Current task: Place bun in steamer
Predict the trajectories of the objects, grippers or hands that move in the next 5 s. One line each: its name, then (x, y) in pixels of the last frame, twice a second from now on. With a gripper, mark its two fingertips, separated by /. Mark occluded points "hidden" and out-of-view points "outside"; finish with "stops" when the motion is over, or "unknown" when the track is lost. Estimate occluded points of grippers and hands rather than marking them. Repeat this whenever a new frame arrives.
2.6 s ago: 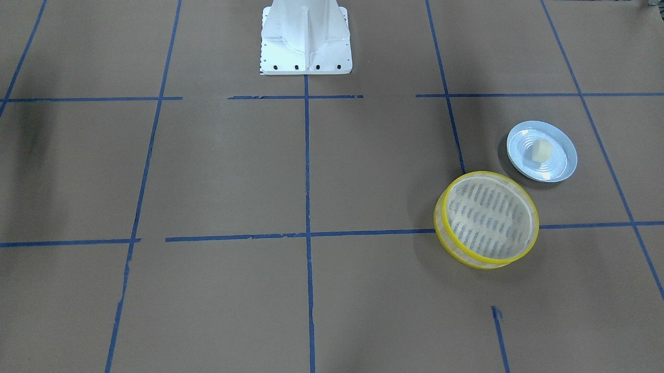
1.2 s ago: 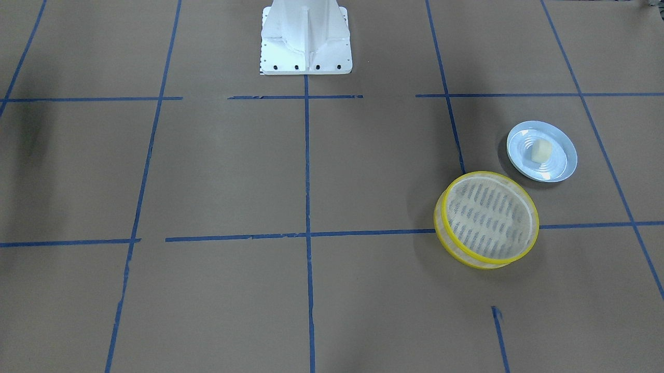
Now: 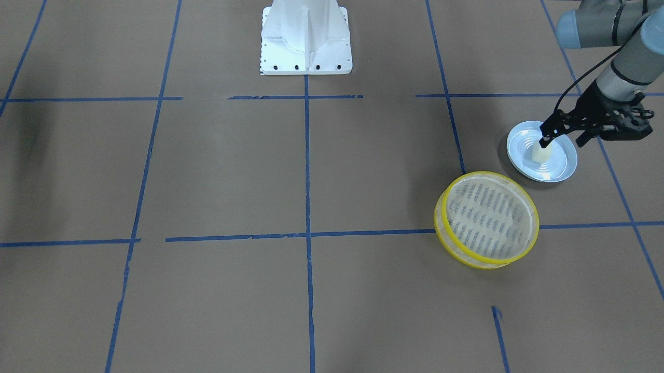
white bun: (541, 151) (541, 151) (541, 151) (541, 151) (541, 151) (540, 152) (540, 153) (546, 149) (556, 144) (555, 146) (532, 166)
robot's left gripper: (578, 143)/(544, 144) (565, 145)/(534, 145) (567, 141)/(536, 141) (556, 142)/(526, 143) (555, 146)/(524, 146) (551, 149)/(526, 148) (547, 149)/(528, 148) (541, 149)/(533, 149) (539, 144)/(532, 143) (576, 136)/(566, 136) (580, 159)/(568, 160)

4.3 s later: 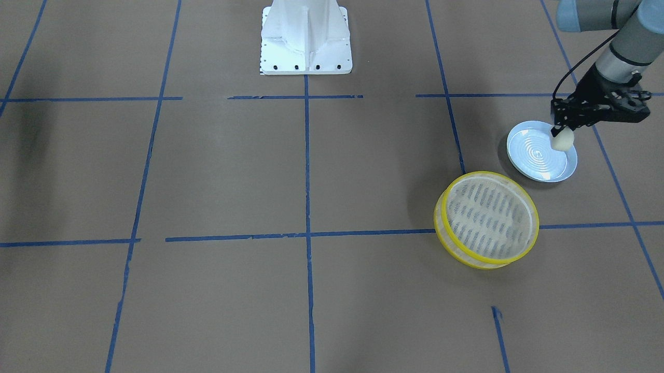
white bun: (562, 140) (539, 160) (515, 179) (492, 199) (489, 205) (487, 211) stops
robot's left gripper: (559, 136)/(549, 135) (587, 150)/(576, 150) (526, 177)/(515, 177) (492, 198)/(482, 198) (494, 209)/(484, 209) (495, 212)/(482, 212) (509, 211)/(473, 210) (521, 195)/(480, 192) (631, 171)/(583, 166) outside outside

